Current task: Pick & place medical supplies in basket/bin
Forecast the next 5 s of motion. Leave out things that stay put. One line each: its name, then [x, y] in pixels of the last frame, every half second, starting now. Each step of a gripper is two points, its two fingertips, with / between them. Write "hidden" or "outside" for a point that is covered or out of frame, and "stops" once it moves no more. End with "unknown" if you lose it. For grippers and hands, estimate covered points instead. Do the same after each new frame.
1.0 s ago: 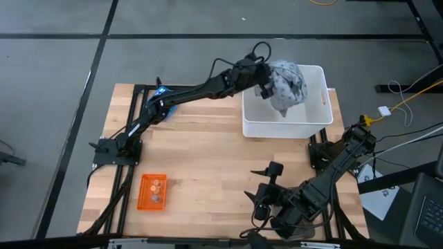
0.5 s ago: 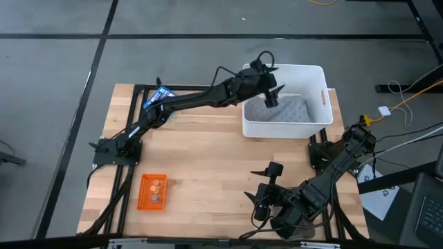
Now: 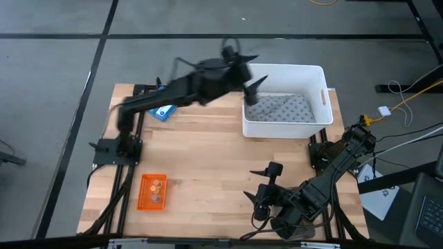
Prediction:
robot's left gripper: [259, 52]/[268, 69] [219, 119]/[221, 138] [208, 200]/[207, 220] [175, 244]/outside [151, 196]/[142, 212] [182, 185]/[172, 199] [212, 153]/[207, 165] [210, 148]/[206, 159] [187, 142]/[181, 153] [176, 140]/[170, 151] [173, 127]/[172, 138]
robot's right gripper: [244, 191]/[250, 172] [238, 192]/[244, 172] outside outside/[286, 232] [312, 204]/[299, 184] [306, 195]/[295, 175] [287, 178]/[277, 161] [280, 163]/[274, 146] [284, 160]/[278, 144] [285, 158]/[279, 141] [281, 148]/[279, 132]

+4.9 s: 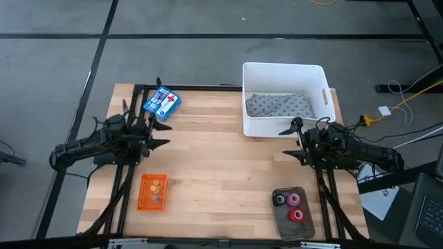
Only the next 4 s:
robot's left gripper: [173, 130]/[172, 141] [169, 119]/[173, 128] [164, 114]/[170, 122] [165, 117]/[171, 121] stops
robot's right gripper: [282, 151]/[279, 134] [277, 145]/[277, 129] stops

